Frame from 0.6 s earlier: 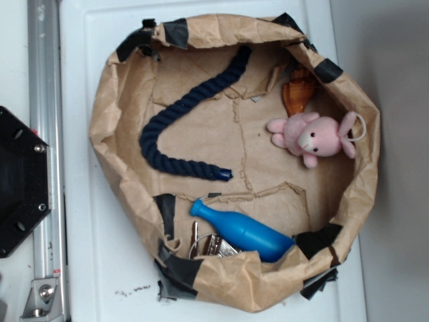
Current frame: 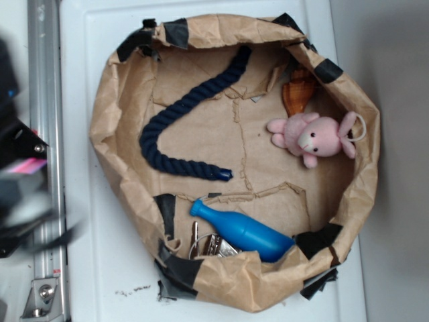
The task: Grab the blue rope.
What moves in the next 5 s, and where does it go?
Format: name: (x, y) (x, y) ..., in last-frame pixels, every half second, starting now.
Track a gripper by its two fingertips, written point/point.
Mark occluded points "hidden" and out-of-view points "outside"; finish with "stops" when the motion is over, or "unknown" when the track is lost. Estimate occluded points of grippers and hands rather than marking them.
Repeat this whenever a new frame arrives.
dark blue rope: (186, 121) (181, 115) (176, 110) (171, 104) (173, 101) (175, 99) (178, 97) (185, 101) (191, 106) (196, 110) (200, 113)
blue plastic bottle: (247, 233) (249, 232) (252, 231) (255, 230) stops
black robot gripper: (72, 233)/(30, 195) (100, 209)/(68, 167) (127, 185)/(106, 140) (154, 160)/(143, 113) (163, 156)/(156, 105) (168, 157)/(162, 103) (173, 158)/(168, 101) (181, 160)/(177, 103) (189, 162)/(186, 105) (194, 162)/(192, 109) (186, 151)/(187, 117)

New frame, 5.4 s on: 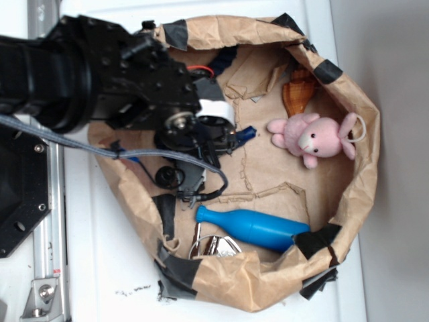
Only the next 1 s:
dark blue rope: (202, 116) (198, 107) (206, 101)
black robot gripper: (180, 142)/(184, 123) (170, 136)/(173, 119) (180, 127)/(181, 111)

